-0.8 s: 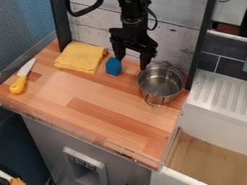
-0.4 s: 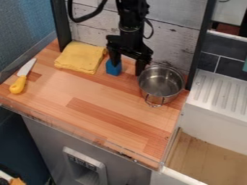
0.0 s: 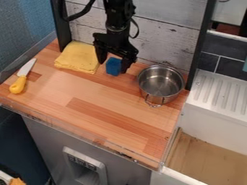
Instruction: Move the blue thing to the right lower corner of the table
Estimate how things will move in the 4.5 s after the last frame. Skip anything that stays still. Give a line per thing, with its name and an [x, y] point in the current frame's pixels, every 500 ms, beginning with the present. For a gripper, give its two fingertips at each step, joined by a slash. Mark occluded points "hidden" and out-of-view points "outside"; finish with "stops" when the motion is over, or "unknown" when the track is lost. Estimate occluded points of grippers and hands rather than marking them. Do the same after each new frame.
blue cube: [113, 66] [113, 66] [113, 66] [107, 56] [105, 53] [111, 67] [124, 104] [132, 126] [133, 130] [137, 132]
black robot gripper: [101, 63]/[123, 73] [99, 67]/[119, 75] [103, 70]/[119, 76] [97, 60]/[114, 66] [94, 57]/[113, 63] [99, 72]/[120, 79] [111, 107]/[132, 117] [120, 128]/[139, 139] [120, 131]/[142, 144] [123, 125]/[150, 141]

